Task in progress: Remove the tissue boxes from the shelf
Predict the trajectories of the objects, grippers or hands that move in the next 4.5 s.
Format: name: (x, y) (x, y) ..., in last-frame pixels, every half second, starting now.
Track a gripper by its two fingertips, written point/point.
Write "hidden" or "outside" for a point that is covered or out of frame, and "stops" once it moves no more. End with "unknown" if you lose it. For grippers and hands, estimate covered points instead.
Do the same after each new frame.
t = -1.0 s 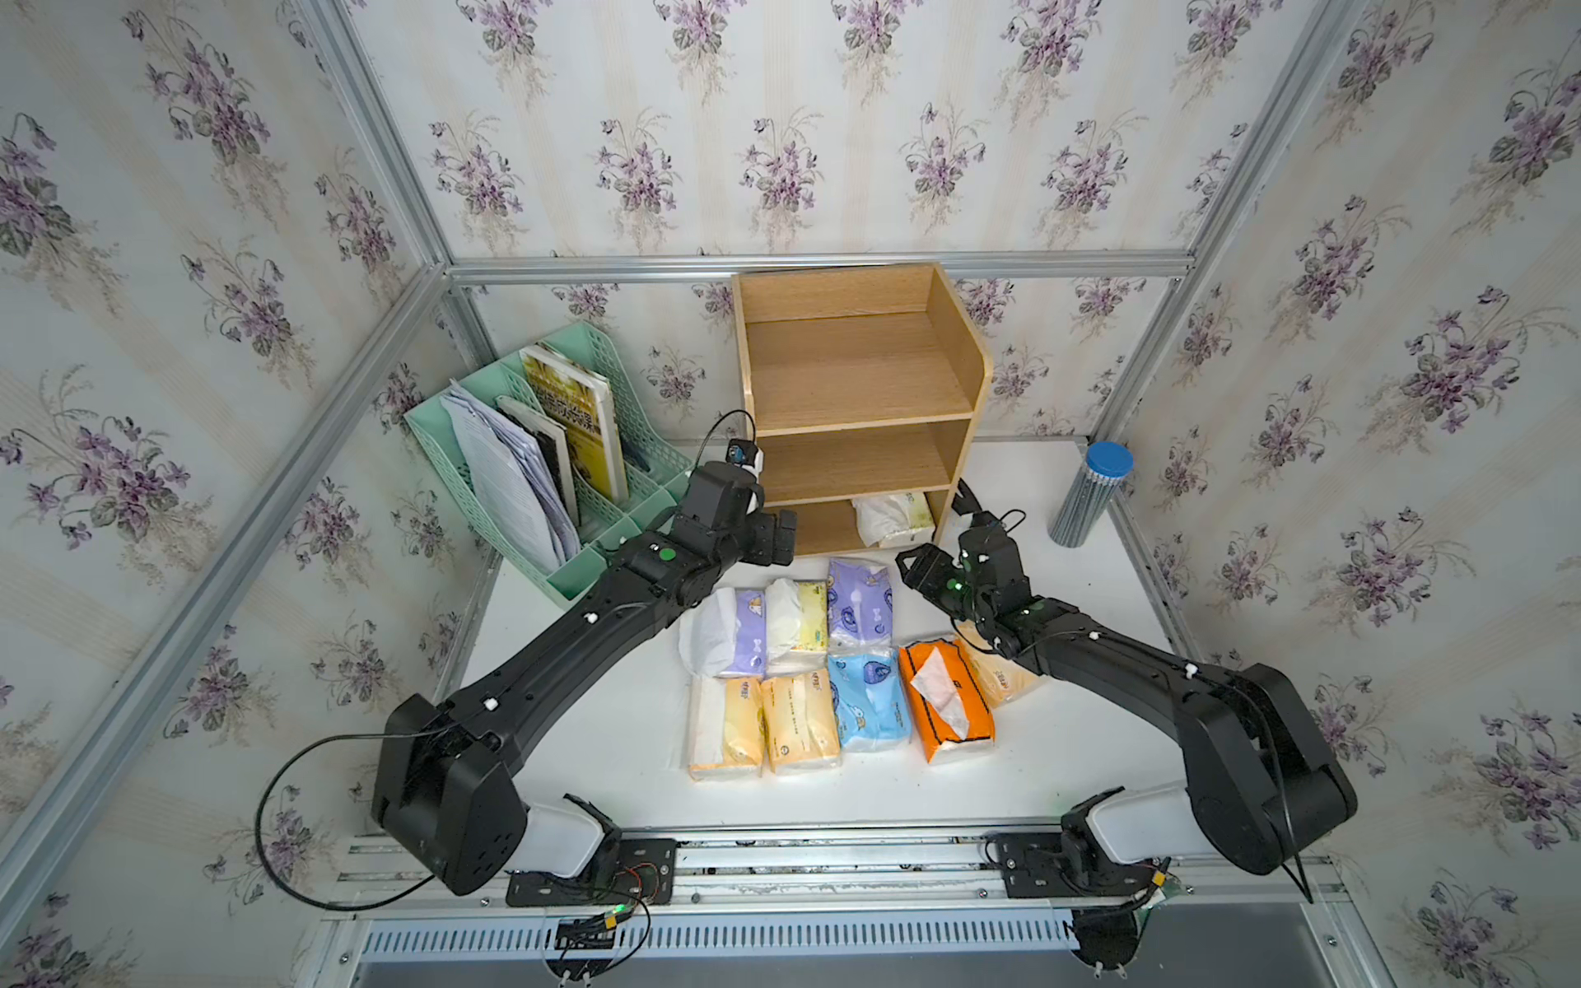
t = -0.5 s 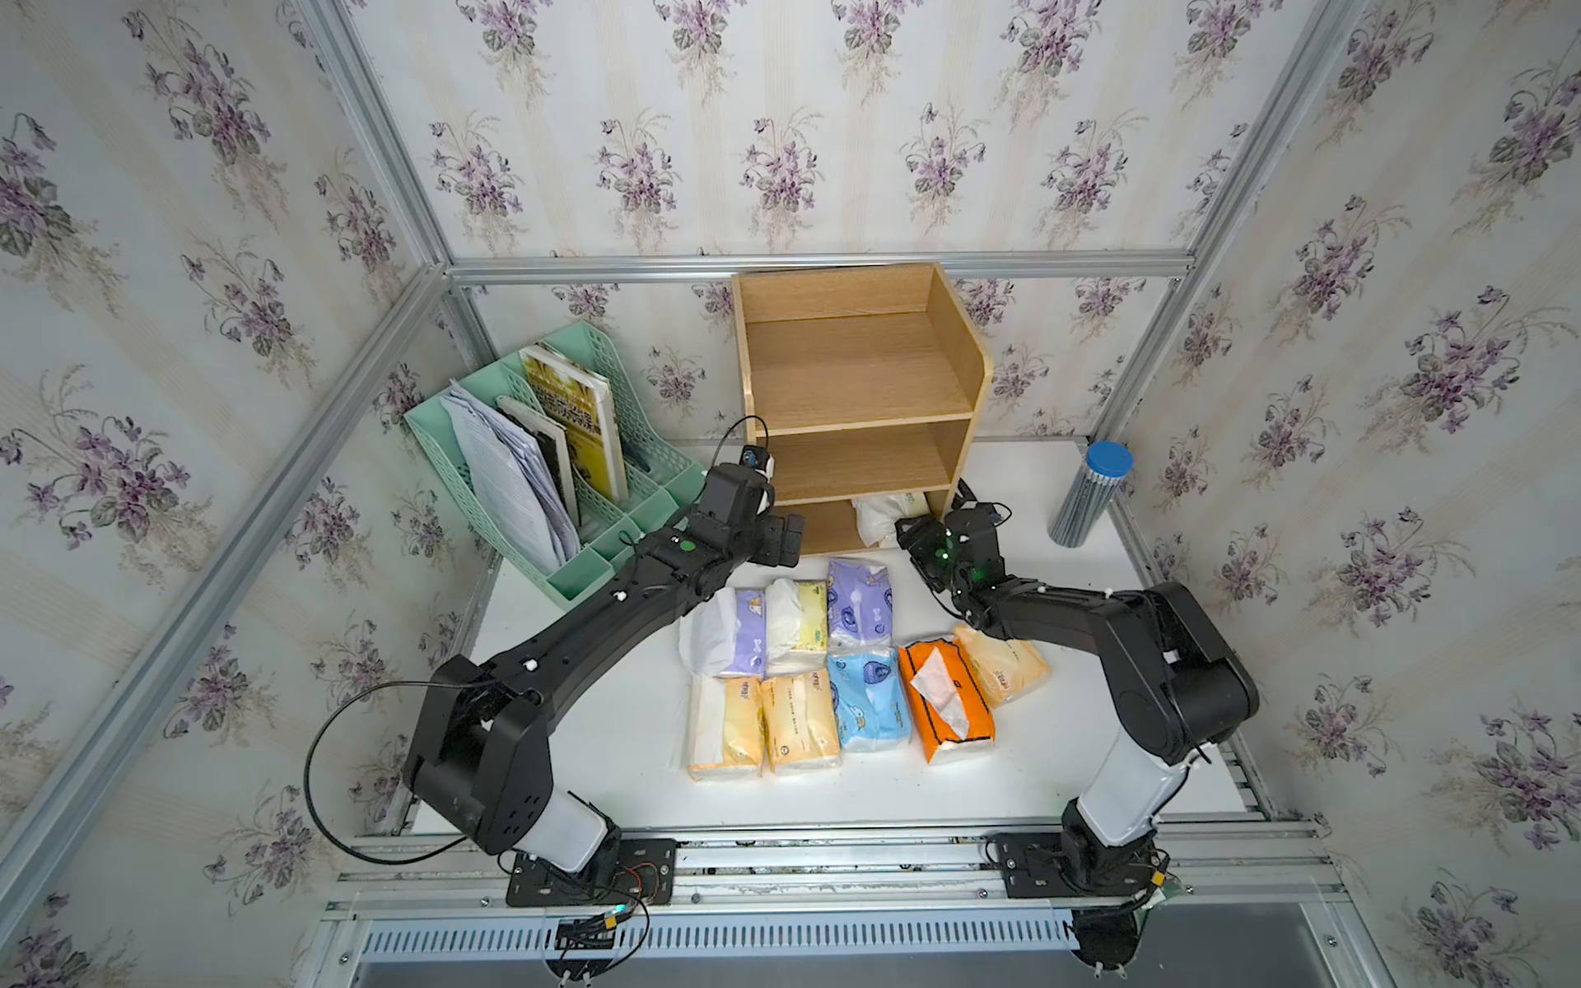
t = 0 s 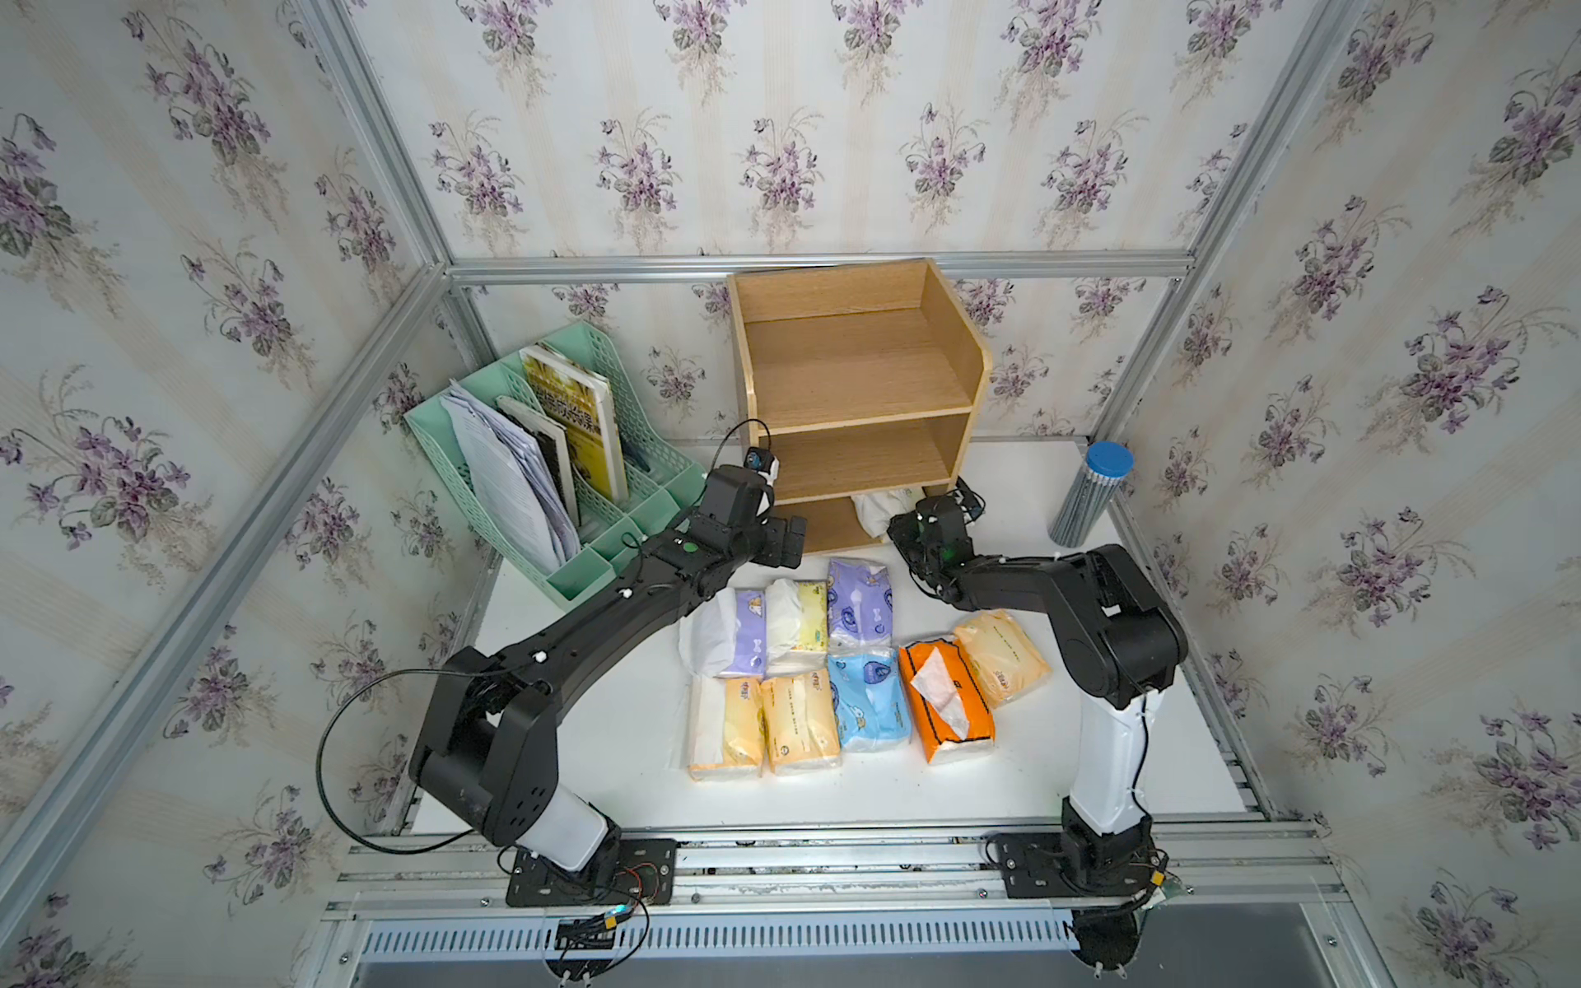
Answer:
white and yellow tissue pack: (889, 509) (887, 524) (903, 548) (920, 573) (926, 586) stops
purple tissue pack: (860, 603) (860, 603) (862, 616) (866, 629) stops
blue tissue pack: (867, 699) (867, 699) (870, 714) (873, 733) stops
robot's left gripper: (744, 515)/(802, 529) (749, 497)/(807, 510) (742, 491)/(803, 504) (740, 494)/(802, 507) (709, 507)/(774, 520) (593, 540)/(668, 541) (559, 604)/(624, 597) (573, 583)/(634, 577) (589, 570)/(650, 569) (590, 570)/(651, 569)
robot's right gripper: (893, 520)/(905, 539) (899, 544)/(901, 546) (931, 596)/(933, 598) (942, 575)/(968, 599) (936, 554)/(963, 567) (967, 543)/(1023, 562) (1041, 579)/(1105, 601) (1029, 576)/(1092, 592) (1027, 559)/(1089, 573) (1025, 559)/(1087, 573)

